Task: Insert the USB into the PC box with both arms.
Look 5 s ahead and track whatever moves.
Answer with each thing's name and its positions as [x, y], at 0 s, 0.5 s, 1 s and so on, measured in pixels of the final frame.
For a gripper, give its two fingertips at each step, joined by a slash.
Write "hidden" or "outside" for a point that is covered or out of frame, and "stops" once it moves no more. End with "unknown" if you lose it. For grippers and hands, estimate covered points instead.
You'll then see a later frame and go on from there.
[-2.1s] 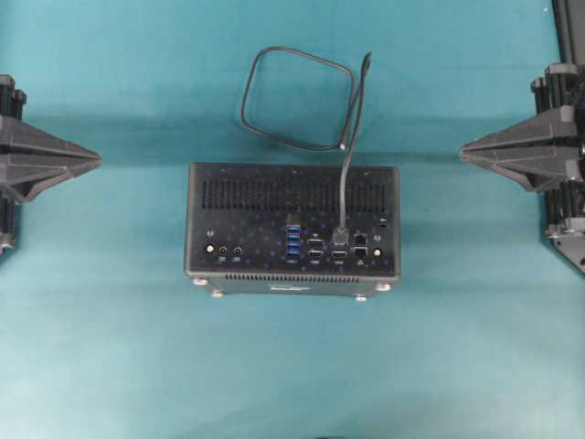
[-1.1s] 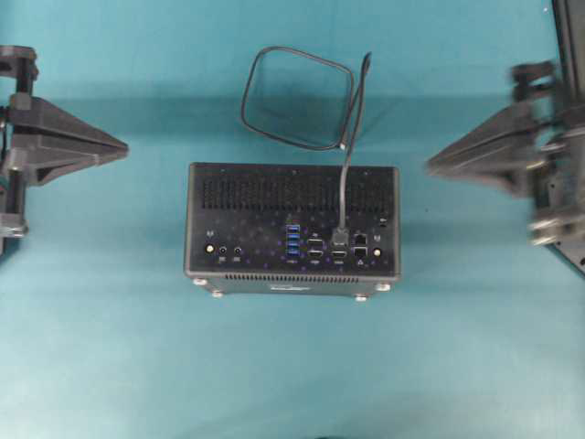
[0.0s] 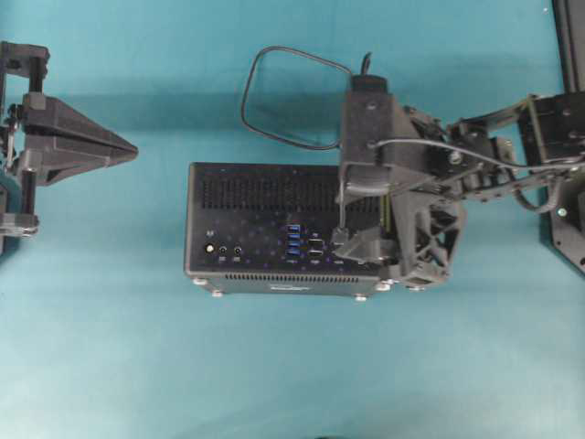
black USB cable: [323, 126] [323, 126] [323, 126] [320, 121] [313, 116] [306, 114] [305, 115] [305, 117] stops
robot's left gripper: [140, 146]/[139, 157] [138, 148]/[138, 159] [129, 148]/[129, 159] stops
robot's right gripper: [344, 260]/[345, 199] [338, 254]/[339, 206] [337, 249]/[338, 215] [339, 241]/[339, 232] [306, 219]/[306, 211] [293, 212]/[293, 204] [294, 219]/[294, 211] [294, 228]/[294, 220] [299, 231]/[300, 223] stops

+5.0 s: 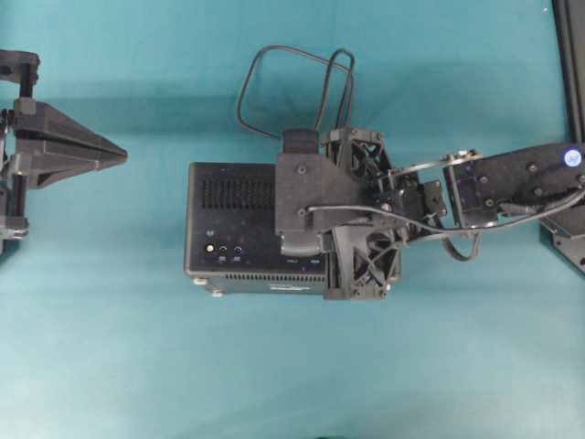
robot's right gripper: [303, 228]/[303, 220] [301, 234]/[301, 223] [306, 253]/[307, 198] [292, 238]/[293, 183] [297, 230]/[297, 215] [302, 232]/[302, 222] [301, 233]/[301, 223] [294, 235]/[295, 225] [296, 241]/[296, 232] [299, 230]/[299, 221] [299, 241]/[299, 231]

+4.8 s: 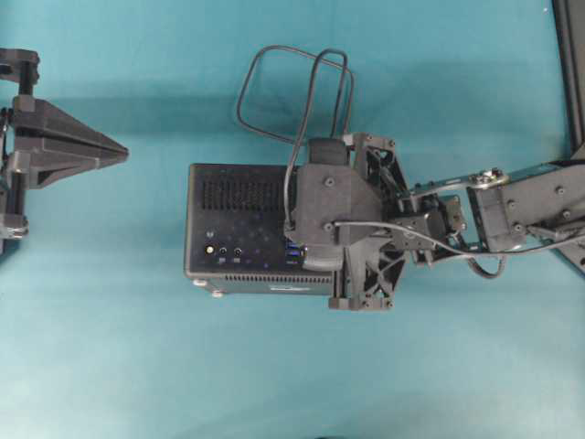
robot's right gripper: [299, 242]/[299, 233] [293, 246]/[294, 220] [295, 258]/[296, 212] [291, 247]/[291, 210] [292, 228]/[292, 217] [295, 231]/[295, 223] [297, 227]/[297, 219] [298, 230]/[298, 222] [298, 235]/[299, 227] [296, 228]/[296, 220] [296, 230]/[296, 222]

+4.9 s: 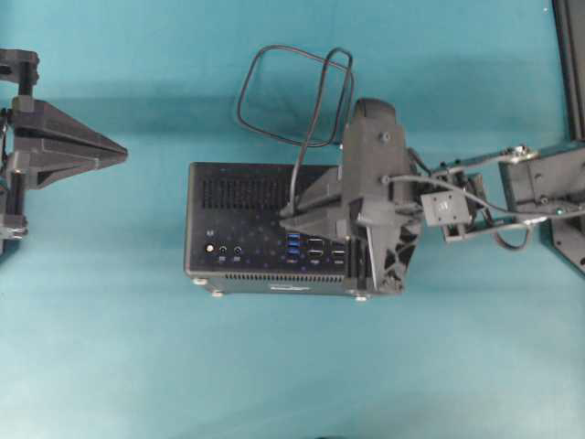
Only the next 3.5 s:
robot's right gripper: [296, 223]/[296, 215] [294, 237]/[295, 229] [290, 233]/[290, 225] [291, 232]/[291, 224] [291, 233]/[291, 225] [292, 229]/[293, 215] [299, 238]/[303, 195] [337, 214]/[342, 169]

